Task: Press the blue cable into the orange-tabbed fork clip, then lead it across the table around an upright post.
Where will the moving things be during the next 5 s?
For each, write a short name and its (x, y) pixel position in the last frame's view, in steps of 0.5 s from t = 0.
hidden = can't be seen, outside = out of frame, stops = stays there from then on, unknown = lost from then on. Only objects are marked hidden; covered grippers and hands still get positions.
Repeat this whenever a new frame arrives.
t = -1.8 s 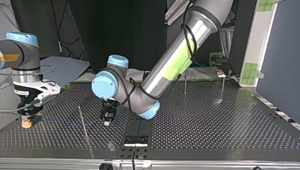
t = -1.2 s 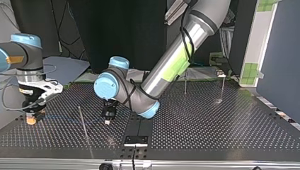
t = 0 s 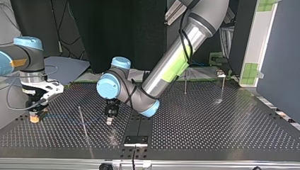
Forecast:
robot's right gripper: (39, 116) (39, 113) (47, 108) (55, 102) (59, 102) (63, 100) (68, 96) (71, 91) (74, 87) (76, 83) (73, 79)

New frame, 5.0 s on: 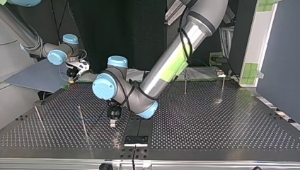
robot's left gripper: (114, 122) (115, 123) (115, 122) (115, 122) (115, 121) (116, 119) (111, 113) (115, 112) (109, 107) (100, 107) (93, 105)
robot's right gripper: (73, 79) (70, 75) (71, 73) (73, 73) (73, 75) stops

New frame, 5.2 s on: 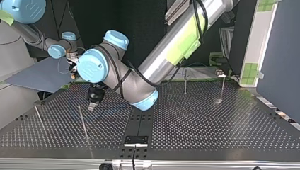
robot's left gripper: (92, 105) (99, 106) (101, 107) (101, 106) (98, 99) (99, 102) (106, 106) (112, 104) (117, 98) (125, 90) (130, 80)

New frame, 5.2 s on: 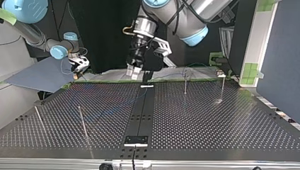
robot's left gripper: (132, 76) (139, 67) (152, 56) (163, 44) (172, 39) (170, 42) (171, 44) (174, 42) stops

